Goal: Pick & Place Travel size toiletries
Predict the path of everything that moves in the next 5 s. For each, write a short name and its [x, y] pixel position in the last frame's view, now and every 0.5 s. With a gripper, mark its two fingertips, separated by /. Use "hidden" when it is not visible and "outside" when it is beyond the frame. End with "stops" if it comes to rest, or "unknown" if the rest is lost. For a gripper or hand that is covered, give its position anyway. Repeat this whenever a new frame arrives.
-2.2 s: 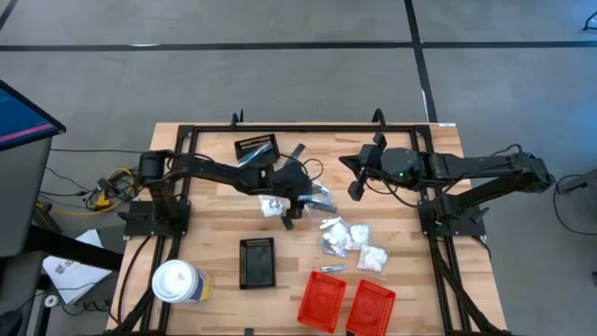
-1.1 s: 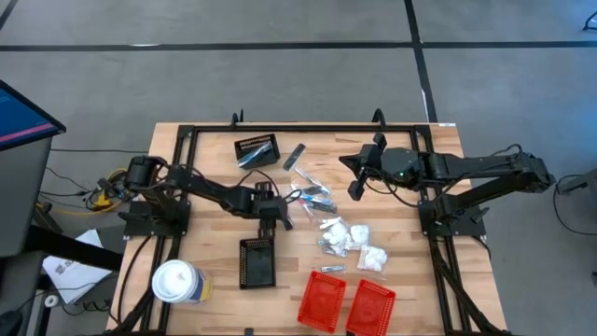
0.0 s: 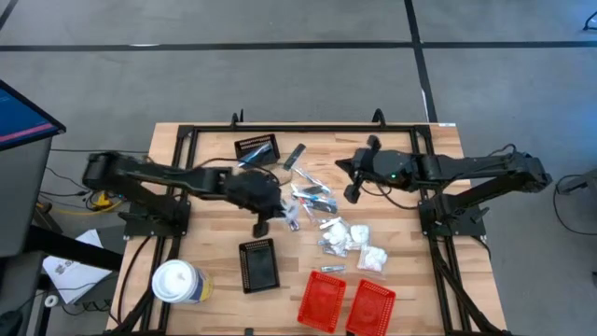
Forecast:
white item in clear plastic packet: [286, 210] [285, 218] [284, 225] [284, 229] [285, 228] [285, 226] [285, 224] [285, 223] [288, 208] [290, 197] [293, 189]
robot's left gripper: [288, 216]/[288, 217] [281, 232]/[280, 232] [283, 234]/[282, 234] [284, 231]/[283, 232] [282, 234]/[281, 234] [284, 228]/[284, 228] [286, 225]/[286, 225] [287, 223]/[286, 225] [282, 198]/[282, 205] [270, 198]/[271, 208] [287, 187]/[289, 199]
robot's right gripper: [333, 165]/[333, 165] [311, 199]/[311, 199] [300, 217]/[298, 205] [304, 233]/[297, 214] [300, 226]/[295, 208] [300, 227]/[295, 210] [299, 224]/[296, 214] [299, 221]/[297, 217] [300, 210]/[300, 210] [302, 206]/[302, 205] [305, 195]/[305, 195]

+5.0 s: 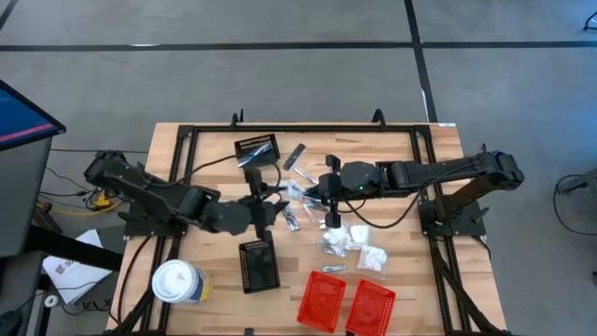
white item in clear plastic packet: [293, 189] [295, 194] [295, 194] [294, 194] [293, 194] [278, 216] [261, 236] [260, 247] [264, 244] stops
robot's left gripper: [287, 187]/[289, 199] [290, 181]/[292, 197] [291, 181]/[293, 198] [296, 190]/[296, 203] [296, 196]/[296, 197] [277, 215]/[277, 216] [265, 233]/[265, 234] [266, 249]/[266, 249] [268, 241]/[268, 241] [269, 238]/[269, 239] [267, 234]/[268, 245]
robot's right gripper: [305, 195]/[305, 195] [305, 197]/[305, 197] [304, 197]/[304, 197] [303, 197]/[303, 197] [303, 199]/[303, 198] [310, 227]/[307, 211] [314, 233]/[311, 215] [313, 228]/[311, 211] stops

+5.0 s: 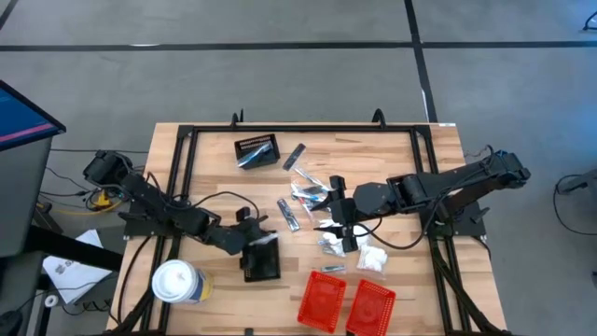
robot's left gripper: [267, 234]/[268, 245] [261, 228]/[262, 238] [260, 227]/[261, 236] [258, 234]/[259, 241] [254, 236]/[254, 241] [257, 242]/[257, 242] [257, 238]/[257, 238] [261, 238]/[261, 238] [263, 227]/[263, 228] [264, 221]/[264, 226] [281, 212]/[279, 220]
robot's right gripper: [314, 228]/[311, 212] [314, 228]/[311, 211] [314, 228]/[312, 211] [314, 228]/[312, 211] [314, 228]/[312, 211] [314, 228]/[312, 211] [312, 223]/[310, 207] [313, 224]/[311, 207] [313, 224]/[311, 207] [313, 224]/[311, 207] [314, 215]/[313, 197]

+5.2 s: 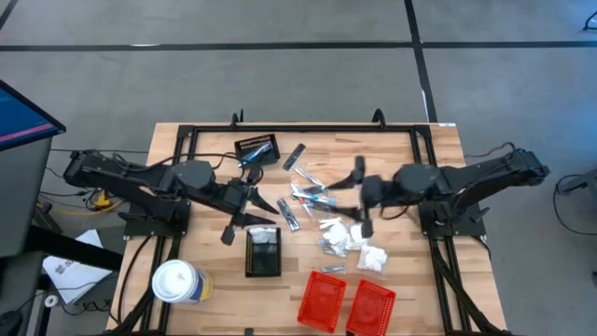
white item in clear plastic packet: [263, 235] [263, 235] [263, 235] [263, 235] [263, 235] [261, 235] [256, 235] [242, 233] [235, 232] stops
black plastic basket: [263, 252] [263, 252] [263, 252] [263, 252] [263, 252] [262, 252] [256, 252] [240, 250] [233, 249] stops
robot's left gripper: [280, 214]/[278, 222] [306, 198]/[306, 205] [312, 206]/[311, 213] [291, 212]/[290, 218] [288, 217]/[287, 223] [290, 242]/[288, 248] [279, 244]/[278, 250] [266, 238]/[265, 244] [279, 219]/[277, 225] [291, 210]/[288, 219] [293, 211]/[287, 223]
robot's right gripper: [327, 205]/[326, 187] [349, 193]/[350, 176] [359, 166]/[363, 153] stops

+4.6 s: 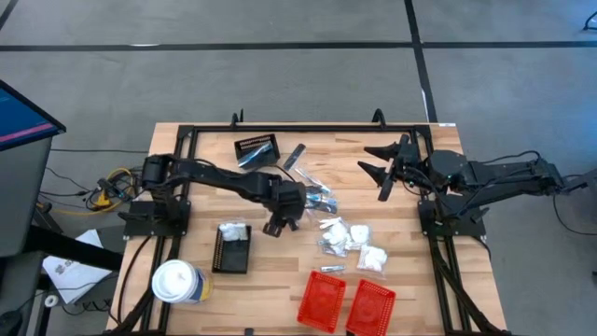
black comb in clear wrapper: [288, 215] [288, 215] [290, 215] [292, 215] [294, 217] [299, 220] [300, 226] [301, 229] [302, 229] stops
robot's left gripper: [292, 211]/[287, 222] [293, 210]/[287, 222] [288, 217]/[283, 226] [286, 217]/[285, 220] [287, 222]/[287, 222] [297, 211]/[297, 211] [293, 216]/[293, 216] [293, 223]/[293, 223] [286, 235]/[286, 235] [291, 237]/[291, 237] [292, 235]/[292, 235]
robot's right gripper: [358, 162]/[364, 149] [357, 162]/[363, 150] [357, 162]/[363, 150] [357, 162]/[363, 150] [357, 162]/[363, 150] [357, 162]/[363, 149] [356, 163]/[362, 150] [333, 197]/[334, 193] [309, 217]/[309, 217] stops

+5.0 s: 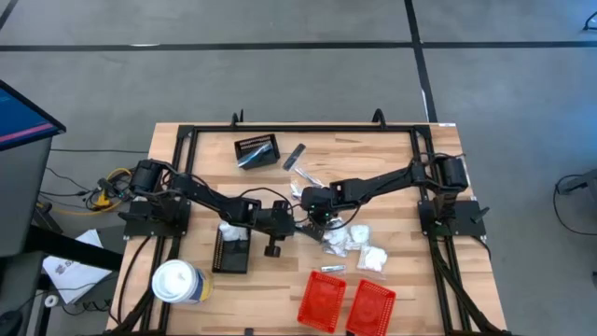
robot's right gripper: [310, 221]/[310, 221] [310, 235]/[312, 228] [313, 235]/[317, 223] [309, 236]/[313, 225] [309, 235]/[312, 225] [309, 241]/[312, 230] [309, 241]/[311, 233] stops

